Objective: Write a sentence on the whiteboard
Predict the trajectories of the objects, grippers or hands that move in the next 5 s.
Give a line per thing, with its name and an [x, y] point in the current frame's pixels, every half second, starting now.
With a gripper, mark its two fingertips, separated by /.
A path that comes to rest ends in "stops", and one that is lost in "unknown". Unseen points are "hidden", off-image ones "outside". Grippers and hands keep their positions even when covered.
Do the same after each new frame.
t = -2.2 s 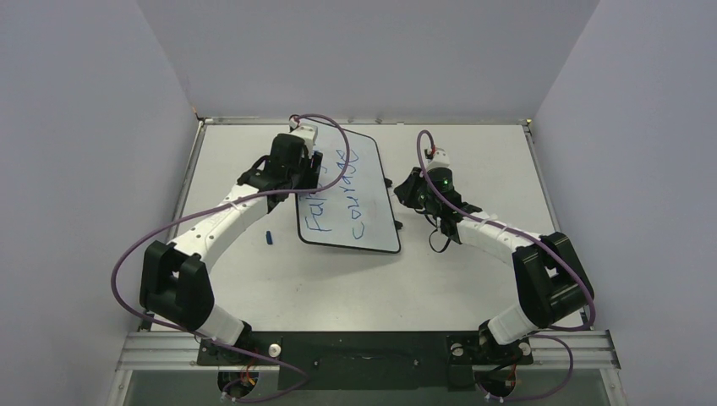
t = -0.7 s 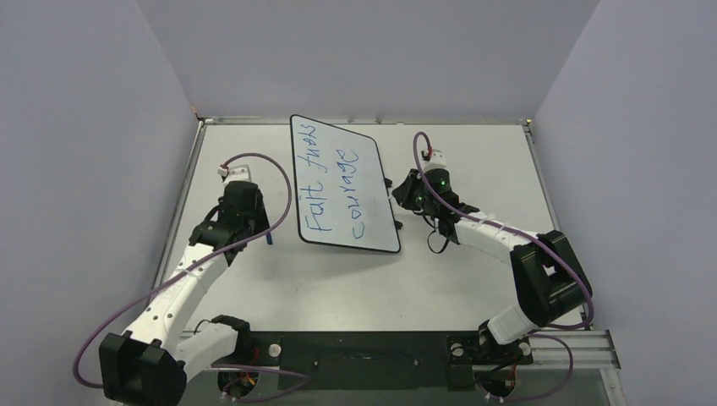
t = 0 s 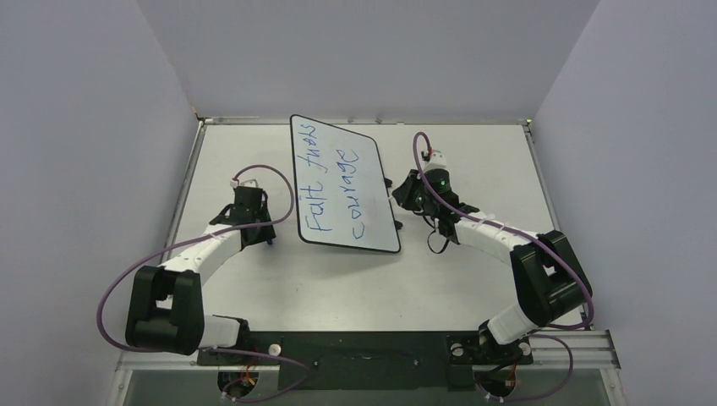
blue marker cap: [269, 238] [269, 238] [269, 238] hidden [271, 196] [297, 205] [315, 218] stops
white marker pen: [406, 194] [406, 195] [406, 196] [406, 194] [397, 178] [373, 182] [350, 199] [340, 207] [338, 209] [344, 196] [343, 196]
robot's left gripper: [259, 237]/[269, 234] [263, 239]/[273, 237] [267, 236]/[270, 236] [263, 220]/[266, 220] [266, 199]/[270, 199] [296, 202]/[298, 203] [316, 220]/[317, 222] stops
robot's right gripper: [394, 193]/[398, 193] [394, 195]/[397, 196] [394, 195]/[397, 196] [393, 194]/[396, 194] [386, 173]/[389, 173] [358, 179]/[360, 178] [337, 198]/[339, 196] [328, 209]/[330, 207] [328, 210]/[330, 207] [334, 198]/[336, 195] [332, 196]/[334, 194]

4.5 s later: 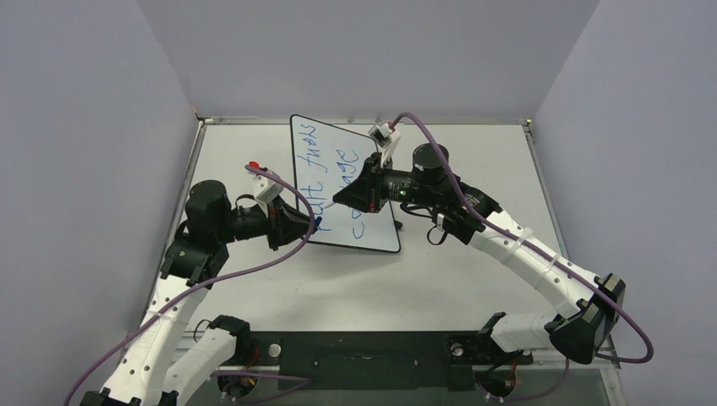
blue marker cap: [317, 223] [317, 223] [317, 222] [317, 222] [317, 223] [317, 226] [315, 227] [310, 230] [307, 232] [298, 233] [294, 231]
white marker pen: [344, 196] [343, 196] [340, 200] [337, 204] [335, 206] [333, 212] [330, 212] [321, 216] [316, 217] [304, 219] [299, 215]
robot's left gripper: [316, 222]/[317, 225] [316, 222]/[317, 225] [315, 221]/[317, 224] [315, 220]/[316, 223] [315, 221]/[316, 224] [315, 225]/[316, 228] [314, 225]/[315, 228] [309, 226]/[311, 229] [309, 231]/[311, 233] [299, 232]/[301, 234] [292, 227]/[295, 230]
robot's right gripper: [334, 197]/[336, 195] [332, 196]/[334, 194] [330, 201]/[332, 199] [328, 206]/[330, 204] [327, 208]/[329, 206] [325, 215]/[327, 213] [322, 215]/[324, 213] [312, 216]/[313, 214] [306, 226]/[308, 224] [291, 225]/[294, 224] [285, 221]/[288, 219]

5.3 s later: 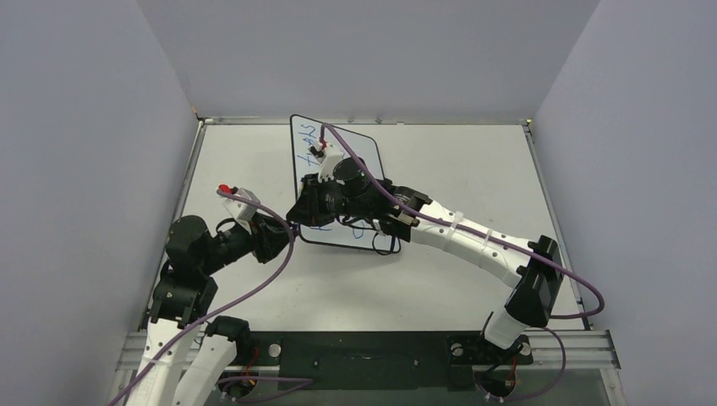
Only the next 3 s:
blue marker cap: [292, 229] [335, 224] [379, 230] [417, 243] [445, 253] stops
white marker pen: [297, 213] [337, 210] [379, 214] [414, 228] [440, 238] stops
robot's left gripper: [291, 221]/[298, 228] [285, 203]/[298, 218] [277, 197]/[292, 210] [274, 196]/[289, 209] stops
robot's right gripper: [288, 218]/[291, 217] [330, 209]/[334, 208] [429, 215]/[433, 215] [444, 232]/[448, 232] [436, 241]/[452, 240] [437, 204]/[464, 207] [446, 177]/[479, 184]

